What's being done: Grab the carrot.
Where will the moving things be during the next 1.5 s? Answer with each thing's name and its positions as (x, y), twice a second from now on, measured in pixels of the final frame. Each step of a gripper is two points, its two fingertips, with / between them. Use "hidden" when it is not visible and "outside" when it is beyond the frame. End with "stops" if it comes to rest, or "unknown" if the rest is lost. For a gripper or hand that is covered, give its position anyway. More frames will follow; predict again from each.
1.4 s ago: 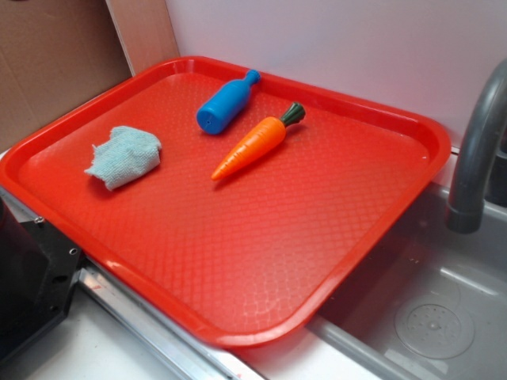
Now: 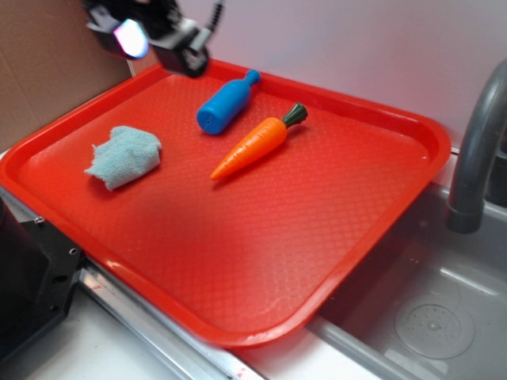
robot's right gripper: (150, 63)/(198, 75) (215, 103)/(262, 122) (248, 131)/(289, 152) (268, 141)/(294, 154)

